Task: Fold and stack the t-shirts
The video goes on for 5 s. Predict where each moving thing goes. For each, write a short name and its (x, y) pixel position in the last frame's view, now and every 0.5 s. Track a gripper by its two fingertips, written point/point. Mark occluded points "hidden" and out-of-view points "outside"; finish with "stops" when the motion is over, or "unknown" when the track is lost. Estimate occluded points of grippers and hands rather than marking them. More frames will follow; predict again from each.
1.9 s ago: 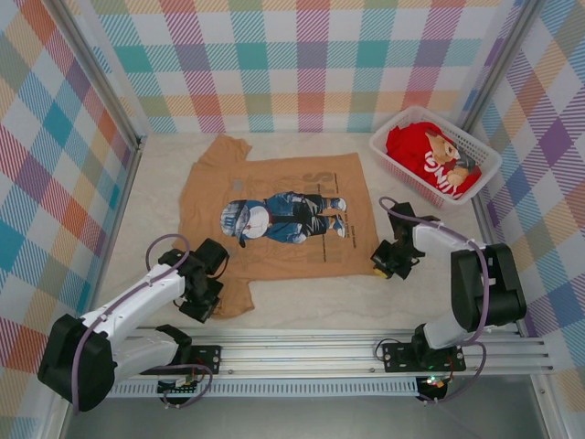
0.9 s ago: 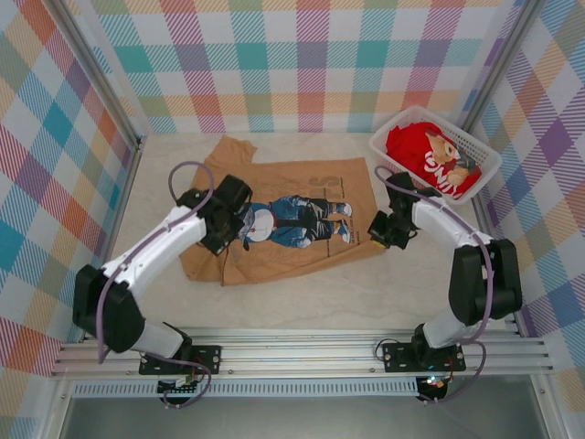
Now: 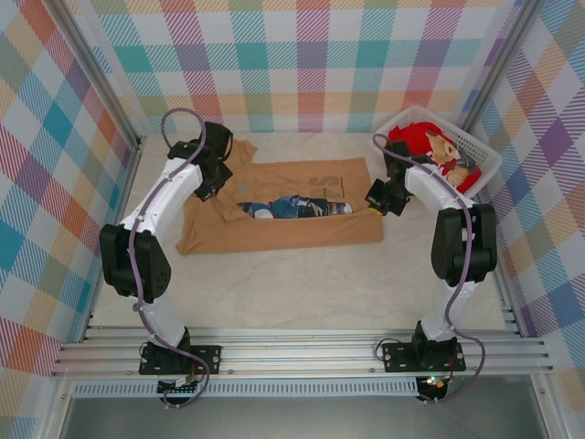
robot's left gripper: (210, 186)/(210, 186) (210, 185)/(210, 185) (210, 185)/(210, 185) (183, 203)/(194, 192) (178, 249)/(184, 240) (183, 261)/(187, 251) (179, 259)/(178, 248) (179, 256)/(180, 250) (169, 248)/(169, 248) (161, 258)/(167, 248) (196, 251)/(199, 247)
robot's right gripper: (375, 210)/(375, 210) (374, 209)/(374, 209) (372, 211)/(372, 211) (371, 204)/(381, 210) (364, 233)/(373, 239) (364, 237)/(372, 242) (364, 237)/(372, 241) (364, 239)/(371, 243) (372, 243)/(372, 243) (371, 240)/(377, 243) (363, 230)/(369, 233)

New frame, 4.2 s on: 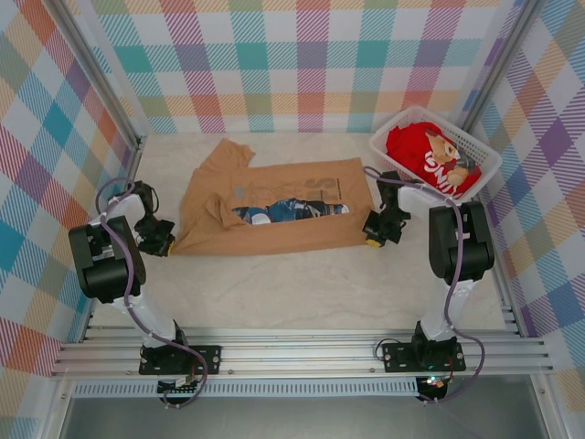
tan printed t-shirt: (271, 204) (273, 208) (275, 212) (277, 216) (280, 221) (282, 226) stops
robot's left gripper: (168, 253)/(169, 251) (179, 239)/(184, 232) (189, 255)/(192, 252) (189, 270)/(192, 268) (207, 251)/(219, 238) (227, 252)/(235, 243) (239, 233)/(240, 233) (255, 225)/(255, 225) (257, 221)/(258, 221) (267, 221)/(267, 221) (242, 220)/(259, 214)
robot's right gripper: (372, 243)/(372, 243) (370, 231)/(377, 234) (367, 237)/(372, 240) (375, 261)/(383, 264) (358, 233)/(371, 241) (342, 210)/(351, 216) (343, 213)/(351, 220) (342, 214)/(350, 221) (341, 215)/(350, 222) (341, 216)/(349, 223) (348, 229)/(358, 238)

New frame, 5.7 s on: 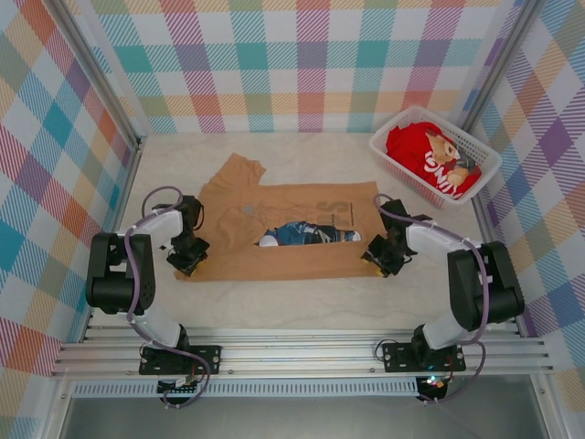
tan printed t-shirt: (282, 227) (282, 239) (284, 252) (283, 254) stops
robot's left gripper: (191, 272)/(197, 267) (186, 284)/(191, 279) (184, 299)/(190, 292) (184, 235)/(198, 221) (214, 182)/(226, 171) (215, 179)/(228, 168) (221, 171)/(234, 162) (229, 172)/(241, 167) (232, 175)/(237, 174) (233, 170)/(233, 170) (208, 187)/(208, 187)
robot's right gripper: (367, 262)/(376, 270) (374, 283)/(382, 290) (376, 299)/(385, 307) (377, 231)/(391, 240) (375, 207)/(386, 213) (374, 208)/(382, 212) (378, 210)/(378, 210) stops

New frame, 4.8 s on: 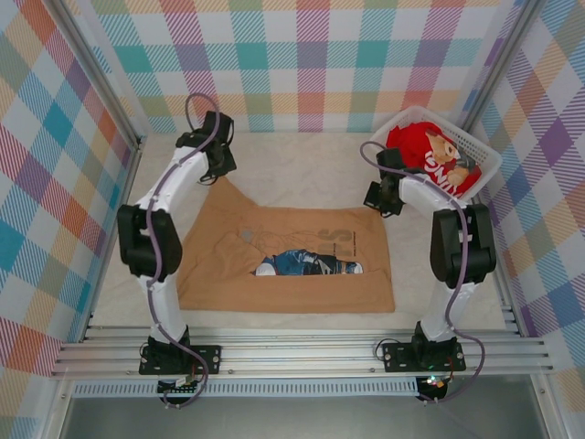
tan printed t-shirt: (282, 254) (282, 263) (282, 272) stops
robot's left gripper: (218, 170)/(218, 170) (191, 220)/(191, 220) (178, 262)/(178, 262) (182, 270)/(182, 270) (176, 276)/(184, 271) (202, 249)/(208, 245) (207, 251)/(215, 245) (186, 236)/(195, 229) (191, 234)/(196, 231) (186, 238)/(186, 238) (187, 235)/(197, 229)
robot's right gripper: (376, 206)/(376, 206) (382, 225)/(382, 225) (385, 247)/(385, 247) (386, 258)/(386, 258) (389, 256)/(397, 260) (378, 255)/(381, 257) (383, 278)/(384, 279) (379, 247)/(383, 250) (370, 244)/(374, 246) (374, 247)/(378, 249) (374, 247)/(377, 249)

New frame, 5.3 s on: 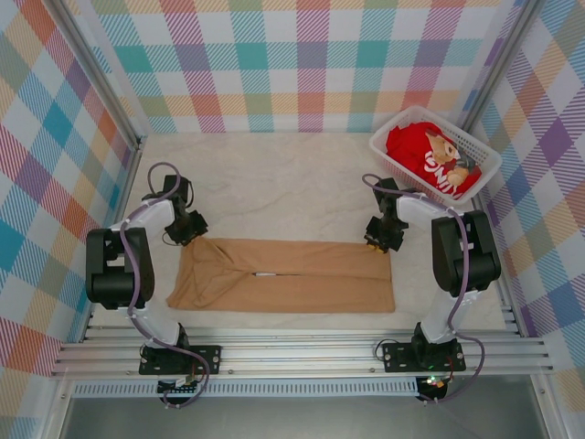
robot's left gripper: (193, 239)/(200, 234) (192, 241)/(197, 237) (189, 242)/(189, 242) (184, 248)/(184, 248) (182, 258)/(188, 254) (183, 268)/(194, 259) (190, 275)/(200, 267) (195, 272)/(200, 268) (195, 266)/(195, 266) (192, 255)/(193, 255) (182, 265)/(194, 256)
robot's right gripper: (374, 247)/(377, 249) (374, 247)/(377, 249) (375, 247)/(377, 249) (375, 247)/(377, 249) (374, 247)/(377, 248) (372, 244)/(377, 246) (370, 238)/(375, 240) stops

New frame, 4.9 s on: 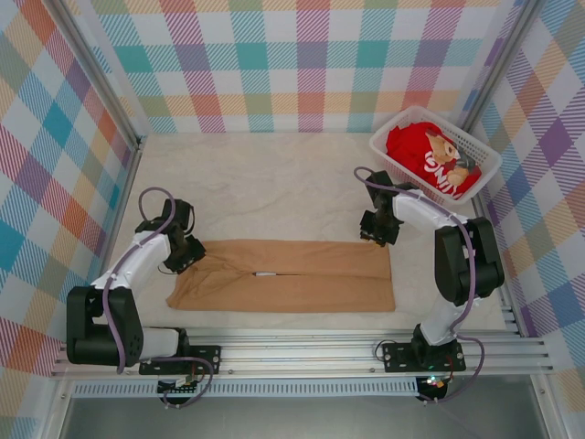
robot's left gripper: (187, 265)/(196, 258) (179, 260)/(191, 251) (187, 253)/(192, 250) (189, 259)/(191, 257) (188, 239)/(188, 239) (189, 262)/(189, 262) (178, 265)/(188, 260) (222, 258)/(227, 255) (229, 272)/(236, 270) (234, 281)/(237, 280) (215, 269)/(223, 265)

